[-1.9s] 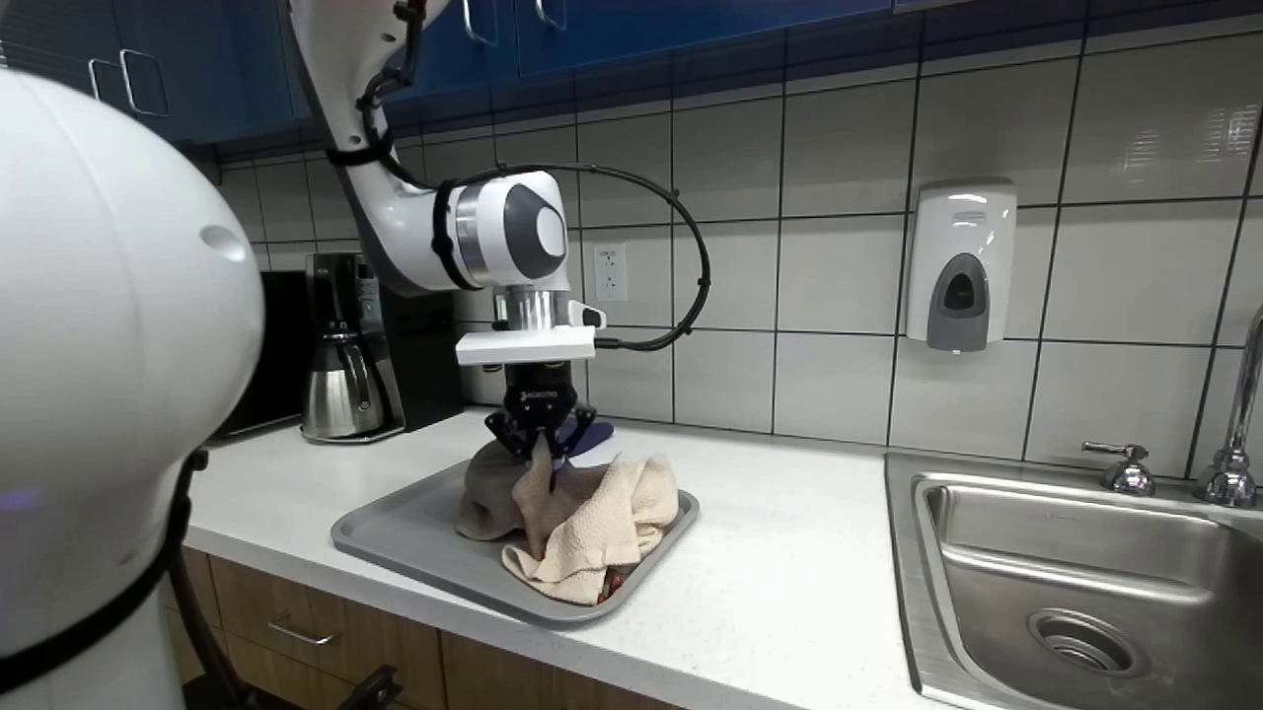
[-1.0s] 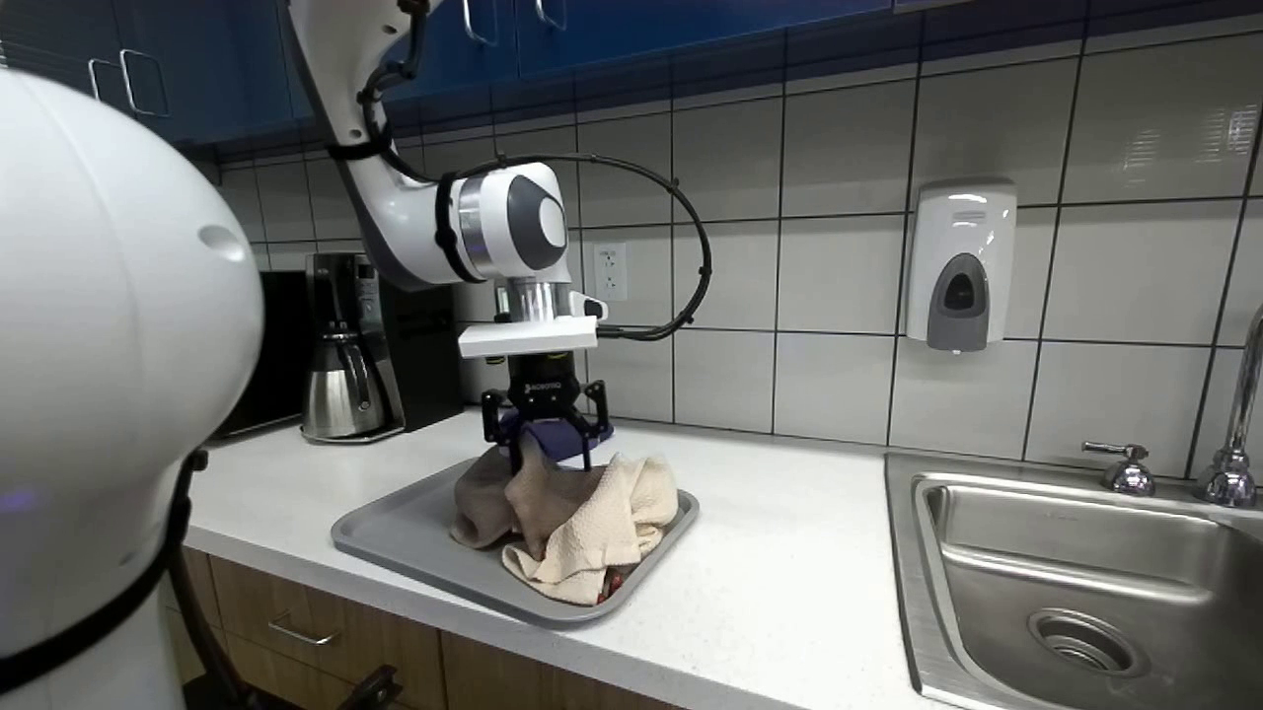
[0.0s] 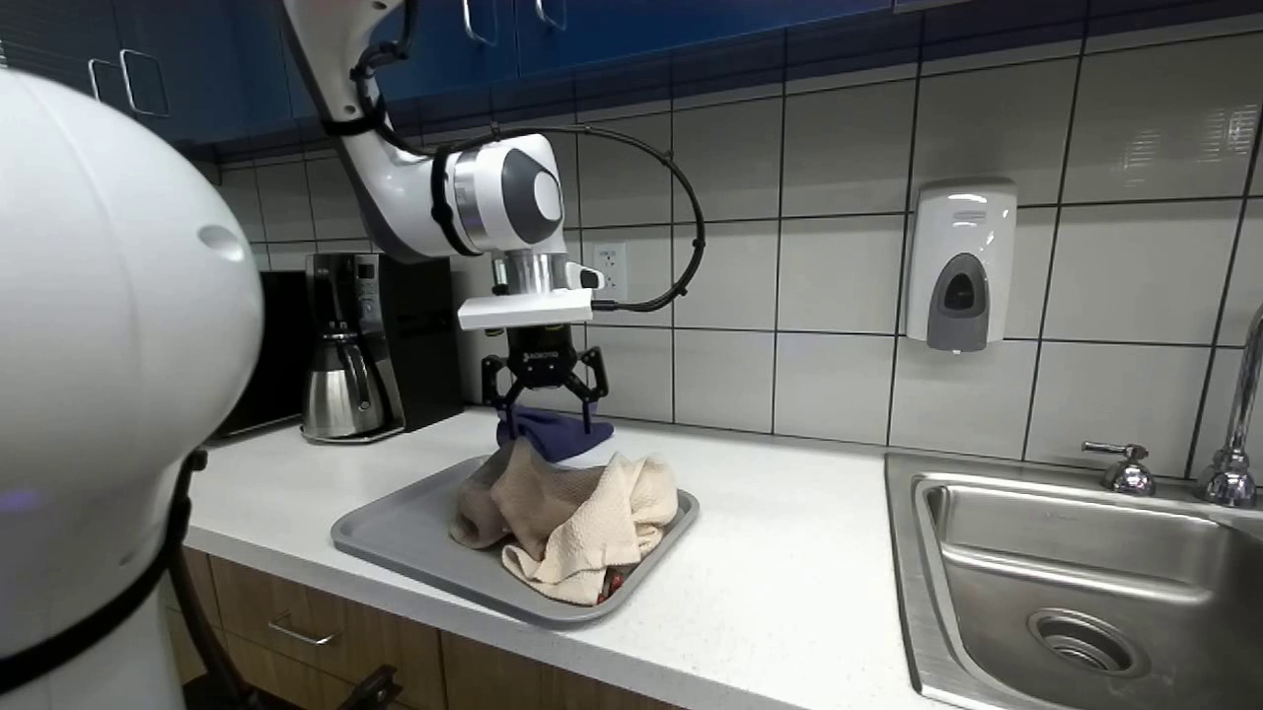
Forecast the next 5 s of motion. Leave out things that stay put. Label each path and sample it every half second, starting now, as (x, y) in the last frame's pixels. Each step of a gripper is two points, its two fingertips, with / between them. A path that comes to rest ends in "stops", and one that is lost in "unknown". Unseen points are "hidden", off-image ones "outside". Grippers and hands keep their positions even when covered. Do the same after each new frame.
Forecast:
gripper: (586, 430)/(517, 437) (578, 416)/(512, 421) (567, 413)/(504, 413) (564, 417)/(504, 417) (564, 417)/(504, 417) (564, 417)/(504, 417) (564, 417)/(504, 417) (564, 417)/(504, 417) (564, 415)/(504, 419) (567, 417)/(509, 423) (574, 421)/(520, 427)

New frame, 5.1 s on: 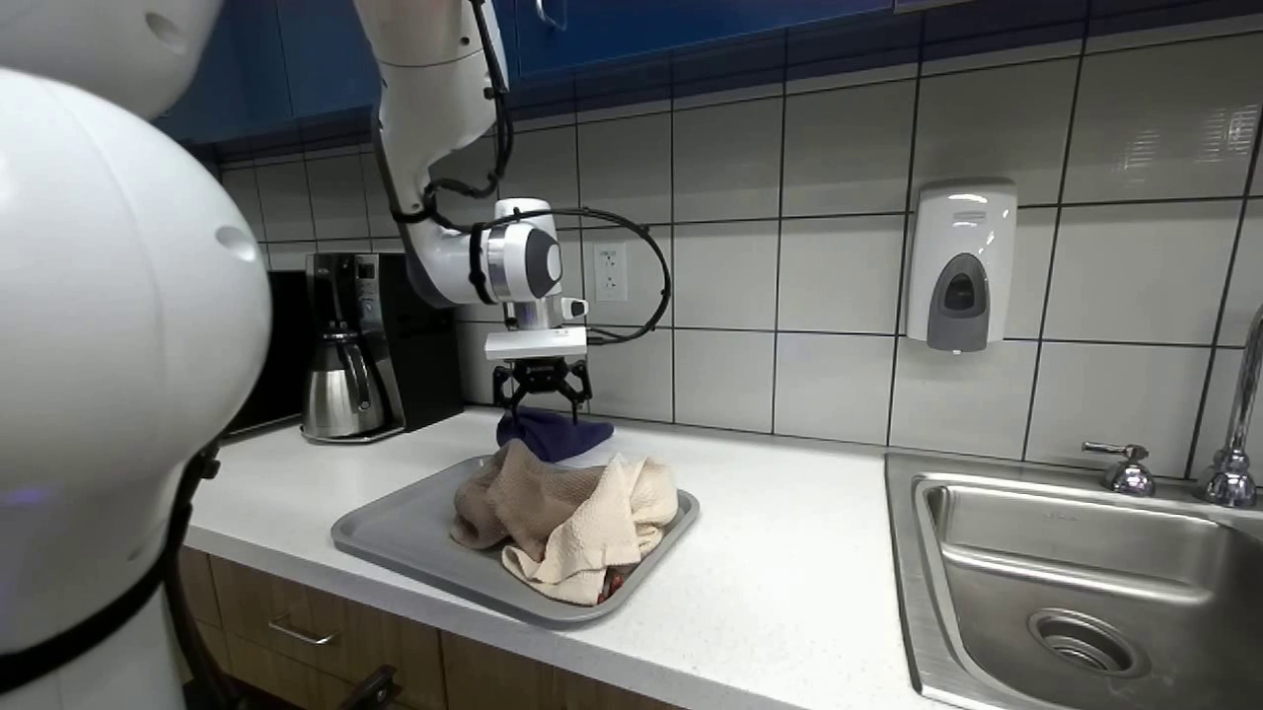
dark purple towel: (551, 434) (551, 434) (551, 434) (551, 434) (551, 434) (553, 434) (555, 434) (557, 431) (551, 424) (538, 413) (520, 412)
gripper: (573, 423)/(520, 429) (567, 425)/(516, 432) (567, 423)/(517, 432) (568, 427)/(520, 437) (568, 434)/(522, 445) (557, 444)/(536, 448) (551, 446)/(546, 447) (557, 441)/(552, 442) (549, 421)/(544, 422) (537, 407)/(532, 408) (520, 403)/(515, 404)

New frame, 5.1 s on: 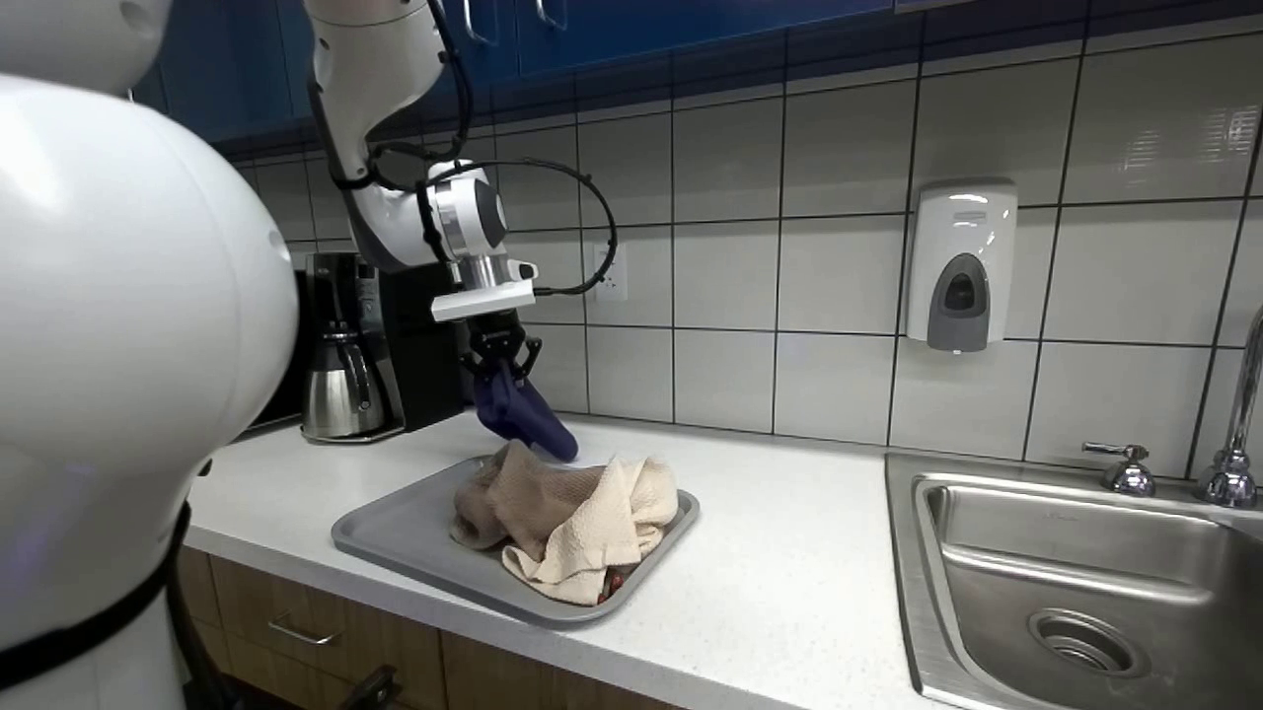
dark purple towel: (517, 412) (502, 417) (485, 424) (468, 431) (461, 446) (460, 468) (459, 478) (458, 475) (455, 476) (447, 483) (442, 487)
gripper: (517, 402)/(512, 404) (496, 407)/(491, 408) (480, 414)/(474, 415) (462, 420)/(456, 421) (468, 447)/(462, 448) (462, 477)/(455, 478) (459, 492)/(451, 492) (472, 469)/(434, 473) (489, 435)/(423, 442) (513, 435)/(447, 440) (540, 432)/(475, 436)

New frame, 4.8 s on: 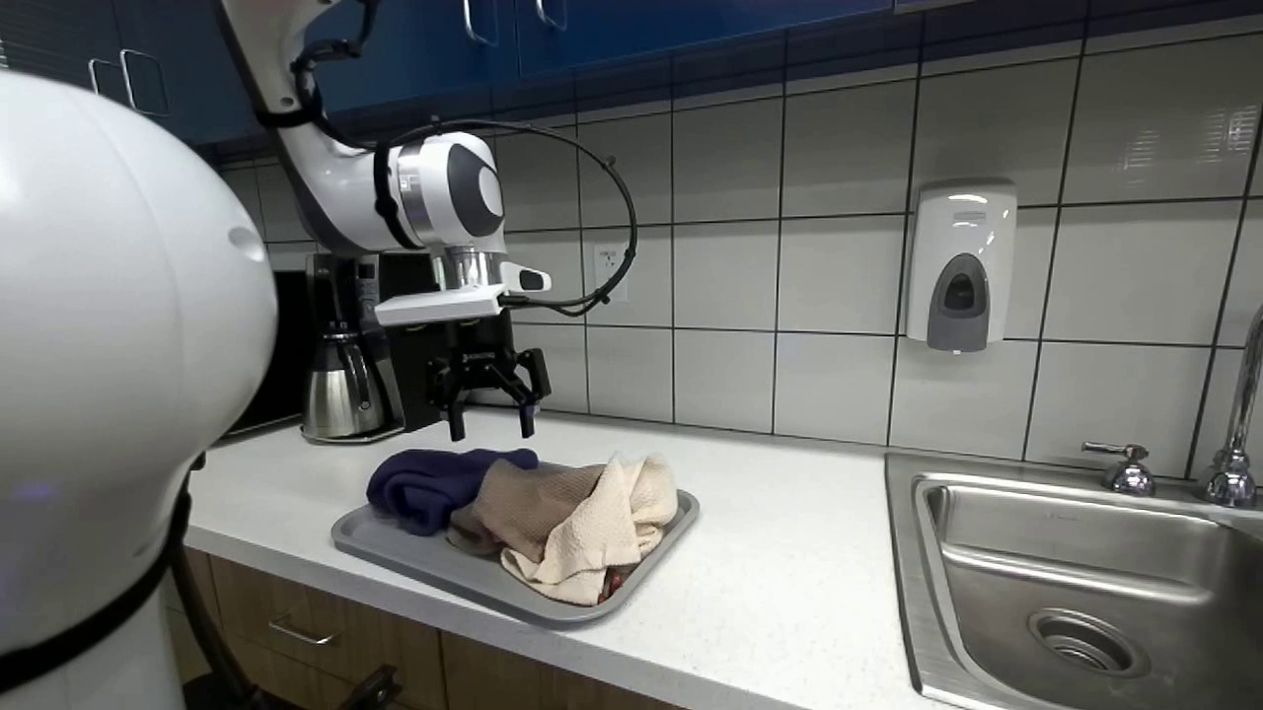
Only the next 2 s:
gripper: (527, 435)/(461, 439) (559, 426)/(495, 430) (573, 428)/(509, 432) stops

